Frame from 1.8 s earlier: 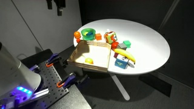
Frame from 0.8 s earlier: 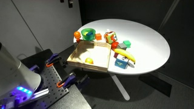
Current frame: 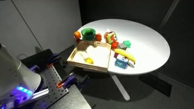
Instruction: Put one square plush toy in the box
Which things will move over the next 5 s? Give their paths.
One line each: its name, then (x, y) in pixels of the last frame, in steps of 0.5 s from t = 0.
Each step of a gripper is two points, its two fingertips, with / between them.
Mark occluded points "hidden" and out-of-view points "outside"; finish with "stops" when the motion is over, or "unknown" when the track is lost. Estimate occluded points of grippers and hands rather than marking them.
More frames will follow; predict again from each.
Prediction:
gripper: outside outside (106, 0)/(99, 0) (113, 4)/(105, 3) (116, 5)/(107, 5) (115, 5)/(107, 5) (115, 11)/(107, 10) (115, 17)/(107, 15) (116, 21)/(108, 20) (116, 26)/(108, 24) (117, 31)/(108, 28)

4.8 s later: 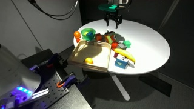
colorful plush cube: (111, 38) (111, 38) (111, 39) (113, 39) (115, 35) (115, 33) (112, 36) (108, 41) (95, 47) stops
gripper: (117, 29)/(108, 26) (117, 34)/(109, 31) (117, 37)/(109, 35) (116, 36)/(113, 35) (116, 30)/(116, 30) (115, 28)/(115, 28) (113, 30)/(113, 30) (108, 35)/(108, 35) (105, 39)/(101, 38) (104, 33)/(95, 32) (101, 27)/(92, 24)

